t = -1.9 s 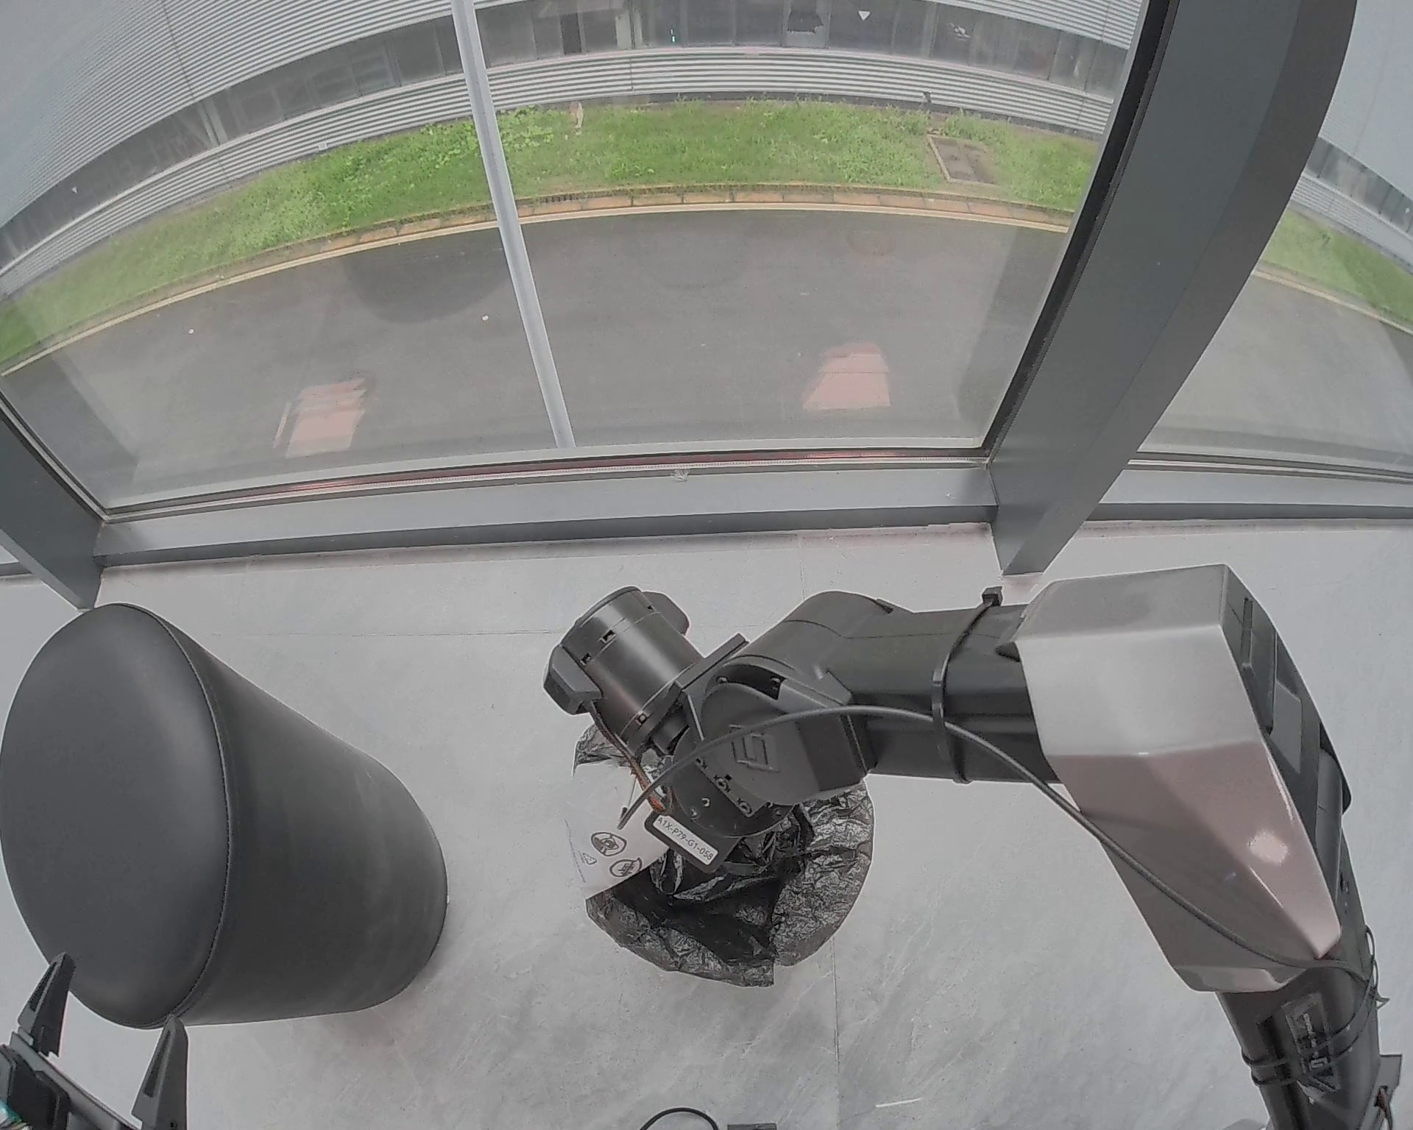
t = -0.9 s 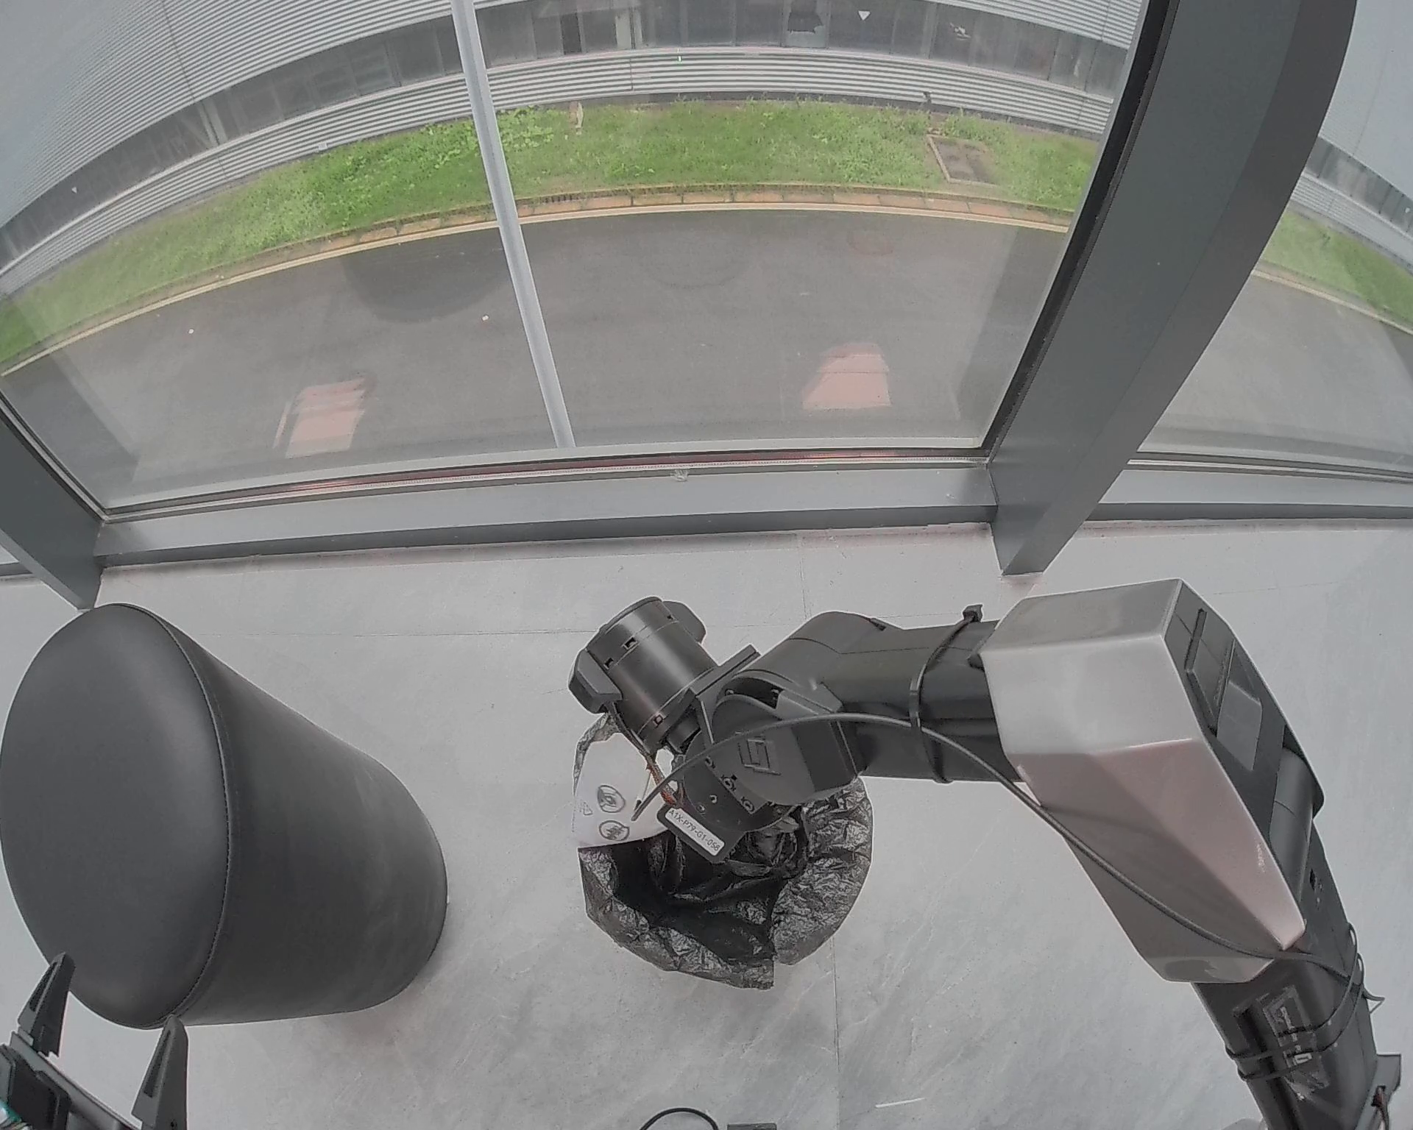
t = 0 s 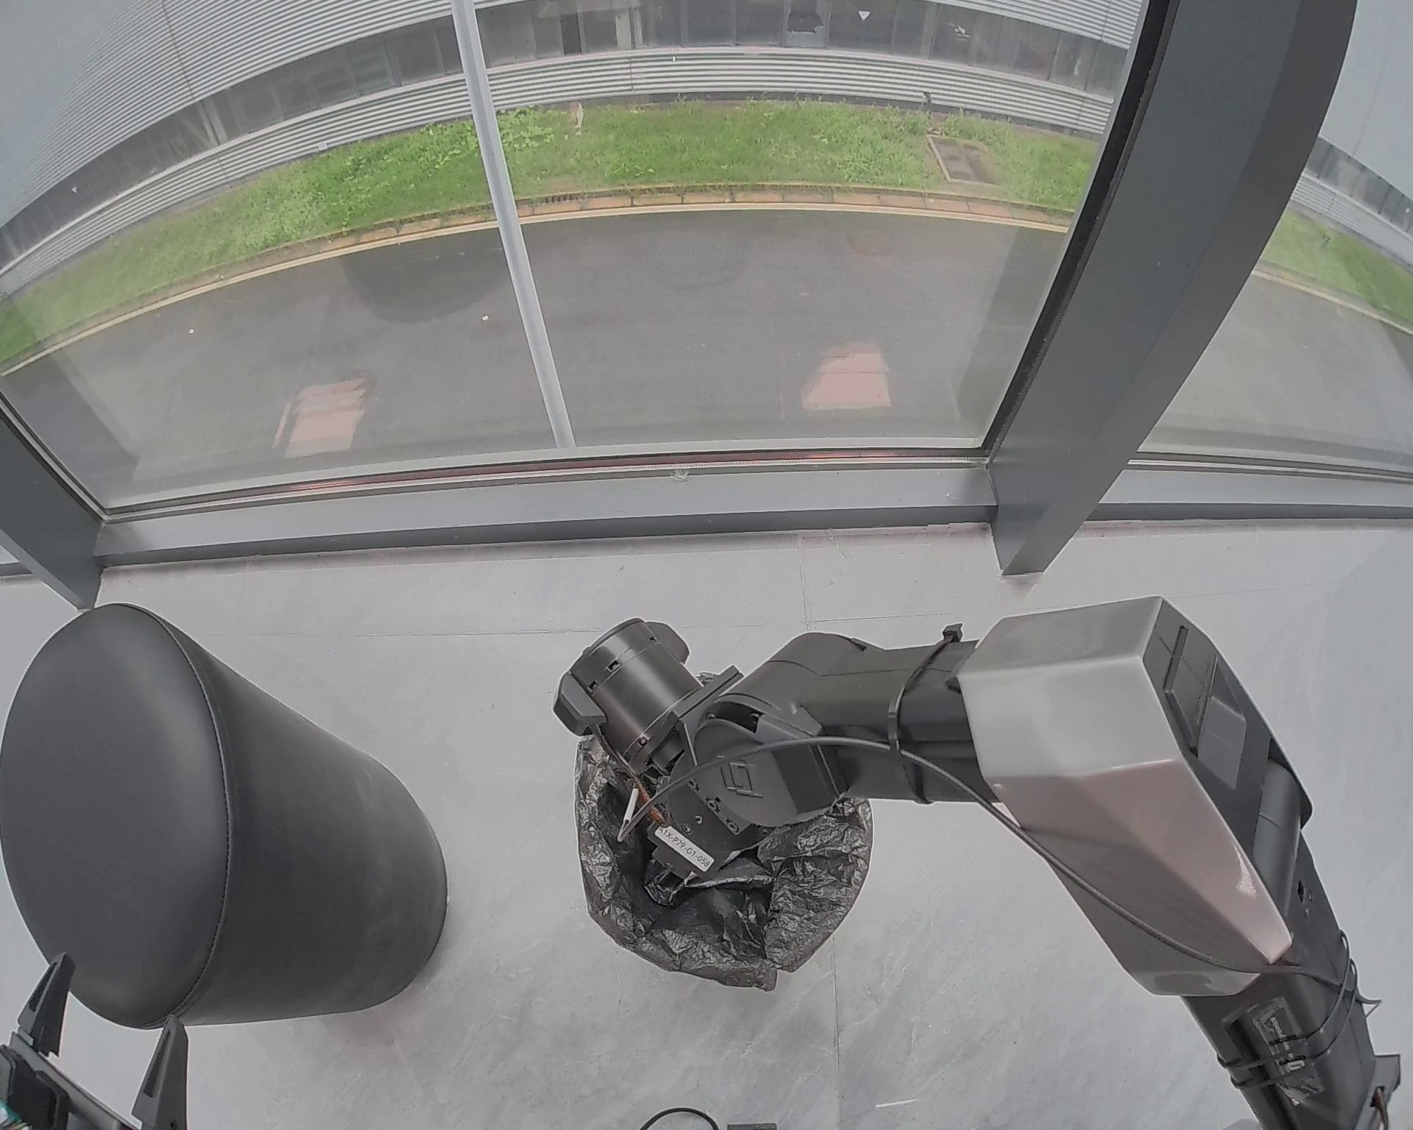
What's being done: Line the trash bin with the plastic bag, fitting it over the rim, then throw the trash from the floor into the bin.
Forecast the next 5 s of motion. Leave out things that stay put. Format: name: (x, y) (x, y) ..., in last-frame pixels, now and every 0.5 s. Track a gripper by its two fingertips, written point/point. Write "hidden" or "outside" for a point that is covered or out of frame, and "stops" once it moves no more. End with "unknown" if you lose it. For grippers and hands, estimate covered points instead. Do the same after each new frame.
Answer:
translucent plastic wrapper: (682, 812) (687, 816) (692, 821) (700, 827) (711, 836) (720, 844) (709, 849) (706, 851) (711, 850) (717, 848) (723, 846)
robot's right gripper: (691, 838)/(767, 743) (720, 804)/(723, 801) (698, 796)/(701, 793) (710, 788)/(712, 785) (709, 807)/(711, 805) (733, 824)/(736, 822) (686, 826)/(688, 823) (660, 834)/(663, 831) (682, 836)/(685, 834) (744, 783)/(746, 780) (757, 805)/(760, 803)

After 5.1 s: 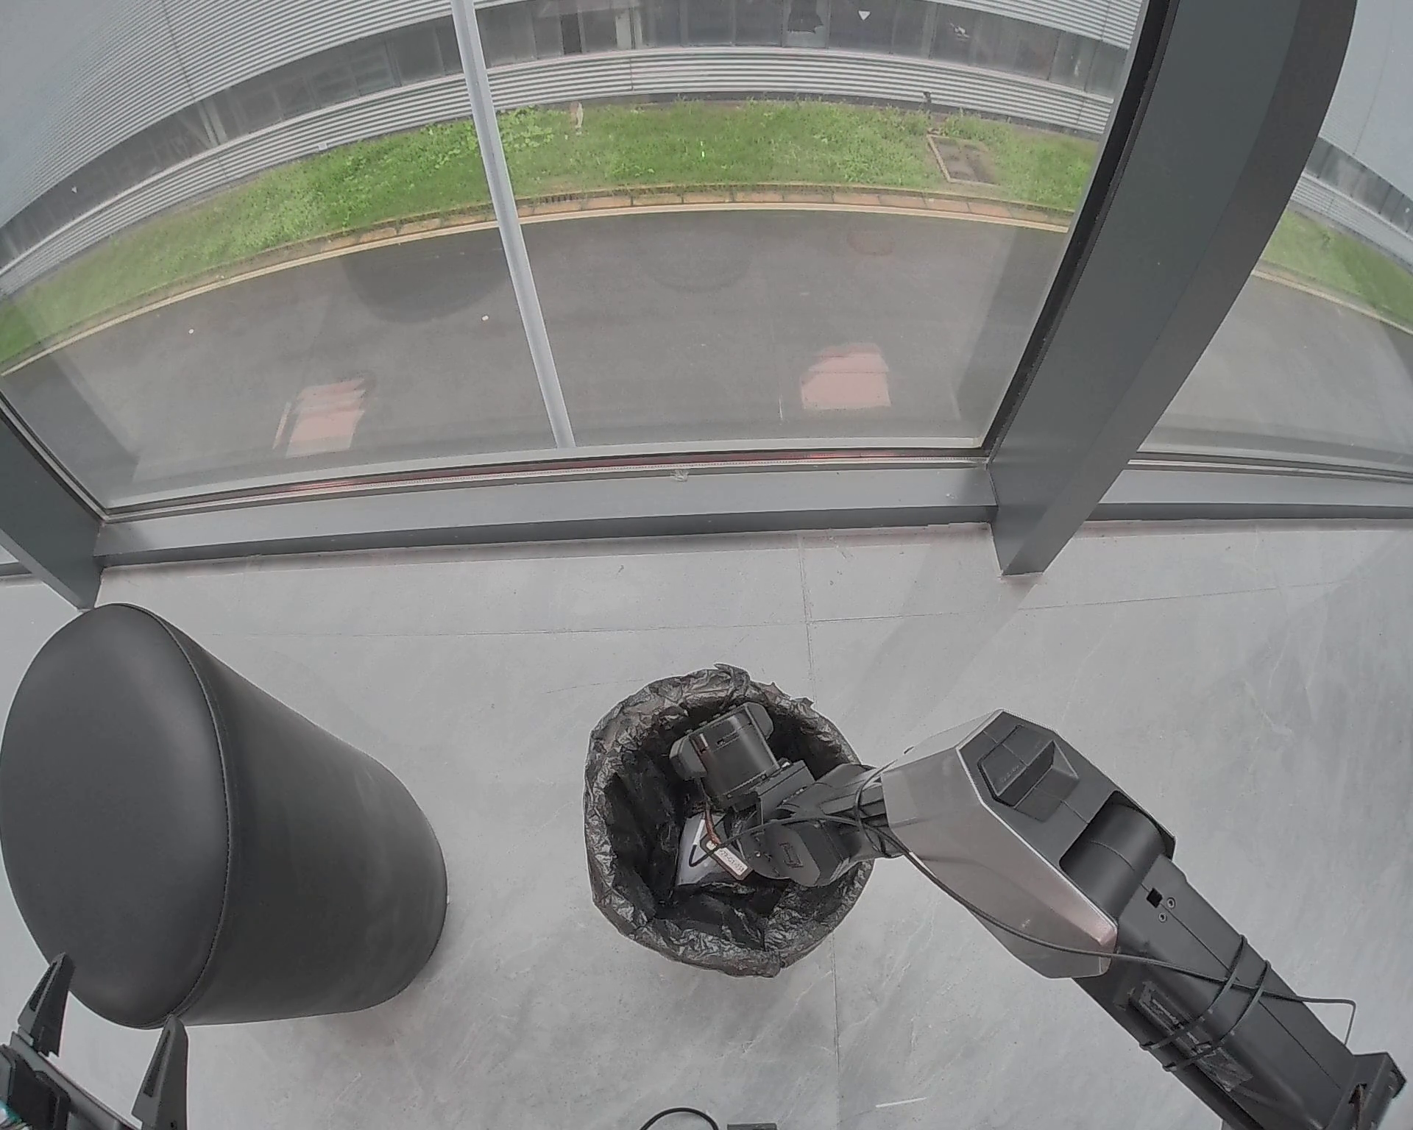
robot's right gripper: (752, 809)/(754, 807) (698, 742)/(700, 739) (698, 571)/(702, 567) (976, 295)/(982, 291) outside outside outside outside outside outside (1381, 911)/(1384, 910)

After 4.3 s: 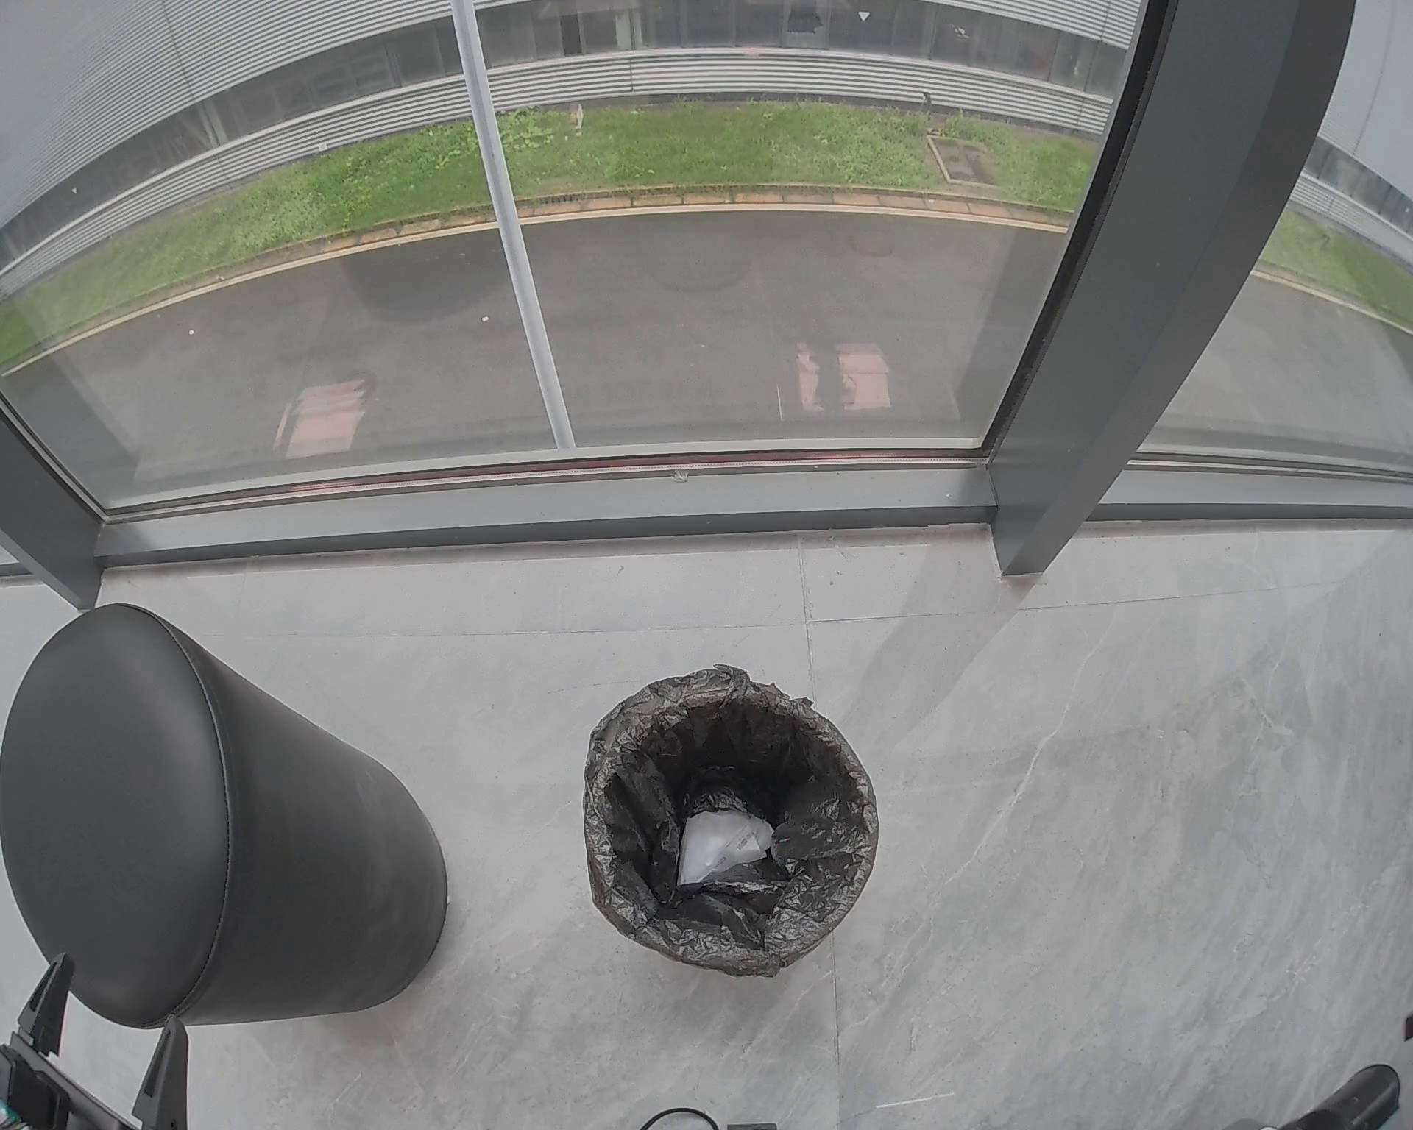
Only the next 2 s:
robot's right gripper: outside (1395, 897)/(1398, 895) (1372, 921)/(1375, 919) stops

